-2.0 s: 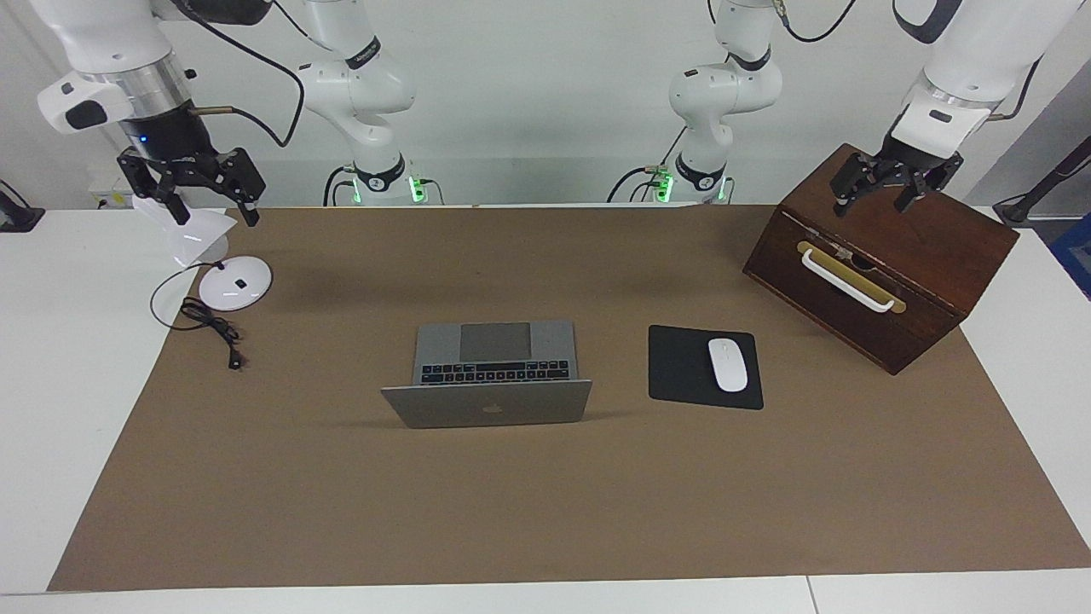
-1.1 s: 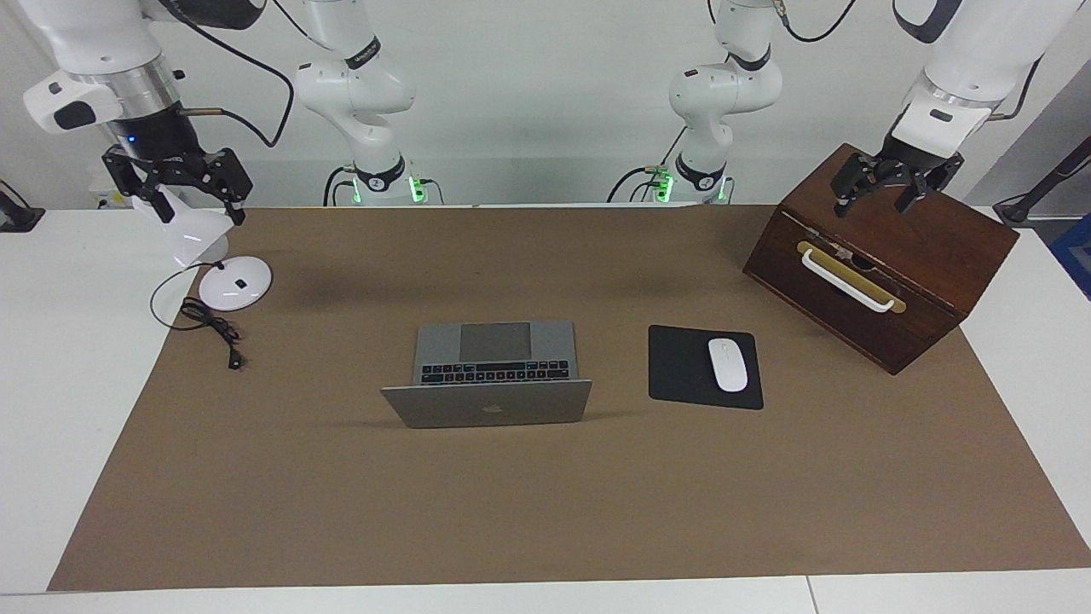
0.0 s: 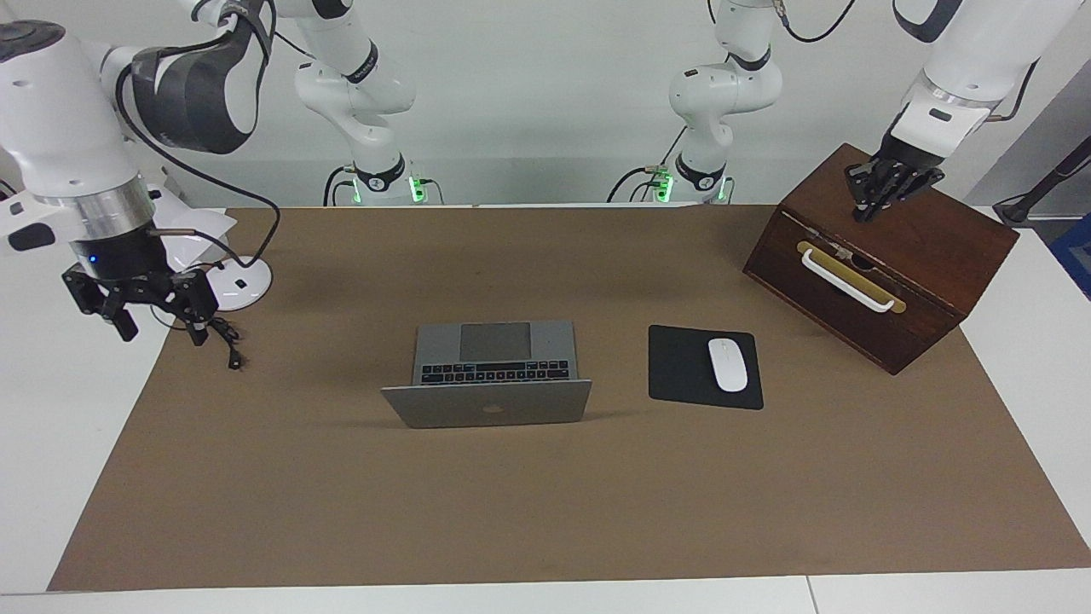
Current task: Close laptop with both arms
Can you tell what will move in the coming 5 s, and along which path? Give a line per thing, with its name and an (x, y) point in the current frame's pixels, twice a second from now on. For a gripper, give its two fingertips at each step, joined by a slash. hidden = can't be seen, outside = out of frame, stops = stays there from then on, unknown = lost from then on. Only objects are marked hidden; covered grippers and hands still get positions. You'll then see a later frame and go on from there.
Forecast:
robot's left gripper: (860, 214)/(871, 213) (853, 217)/(854, 217) (777, 249)/(778, 249) (700, 266)/(701, 266) (641, 286)/(642, 286) (597, 311)/(597, 311) (577, 321)/(578, 321) (563, 323)/(563, 324) (564, 333)/(564, 333) stops
robot's right gripper: (133, 336)/(199, 340) (160, 415)/(188, 416) (175, 428)/(176, 428) (195, 450)/(195, 450) (284, 461)/(284, 461) (331, 453)/(332, 453) (394, 441)/(395, 441) (433, 429)/(434, 429) (451, 426)/(451, 426) (468, 415)/(468, 415) (475, 396)/(476, 396)

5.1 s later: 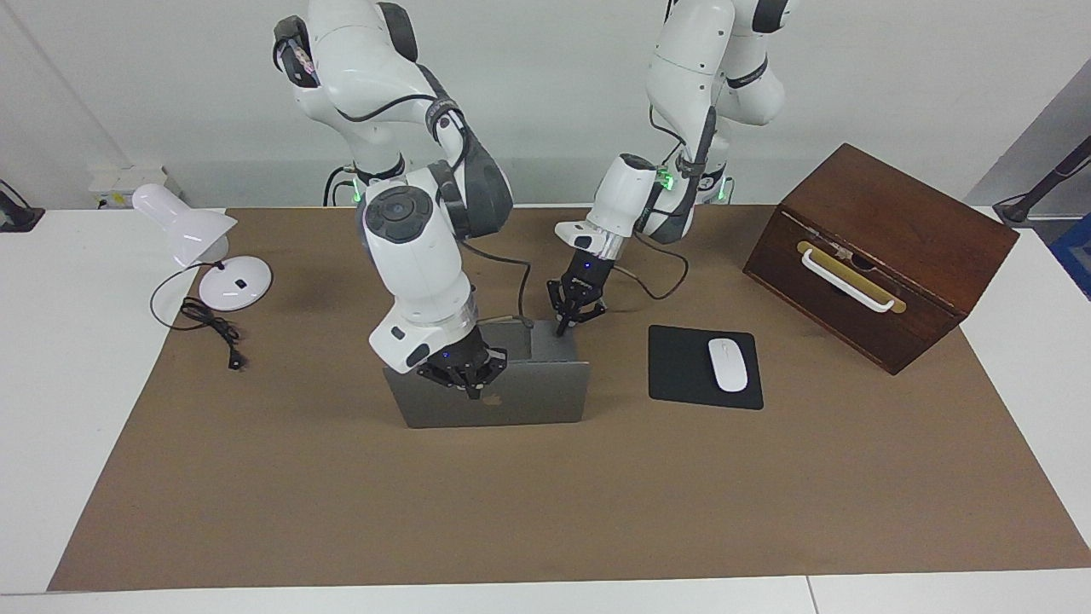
robot's left gripper: (563, 335)/(563, 335) (562, 335)/(563, 335) (562, 335)/(563, 335) (562, 335)/(563, 335) (562, 335)/(563, 335) (562, 335)/(563, 335) (562, 335)/(563, 335) (563, 335)/(563, 335) (563, 336)/(564, 336) (581, 331)/(582, 331) (604, 296)/(605, 296)
robot's right gripper: (472, 393)/(472, 393) (472, 384)/(473, 384) (474, 380)/(475, 380) (473, 385)/(474, 385) (473, 389)/(473, 389) (472, 389)/(472, 389) (449, 383)/(450, 383) (371, 364)/(371, 364) (294, 344)/(295, 344) (233, 301)/(276, 298) (182, 237)/(249, 237)

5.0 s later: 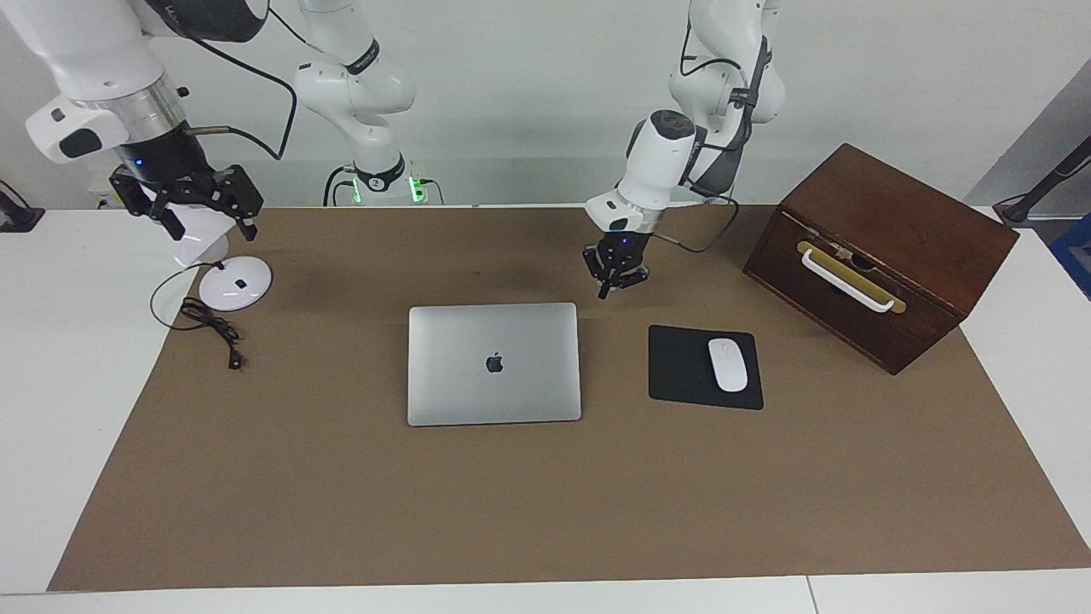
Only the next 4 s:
robot's left gripper: (603, 297)/(604, 297) (641, 258)/(642, 259) (701, 226)/(702, 226) (763, 219)/(798, 222) (820, 210)/(872, 209) (836, 199)/(890, 196) (835, 204)/(887, 201) (823, 222)/(874, 219) (824, 222)/(875, 219)
robot's right gripper: (181, 237)/(248, 238) (194, 234)/(257, 235) (189, 234)/(256, 230) (206, 231)/(274, 223) (208, 224)/(277, 216) (200, 223)/(268, 216) (199, 224)/(267, 218) (192, 226)/(260, 221) (185, 228)/(253, 224)

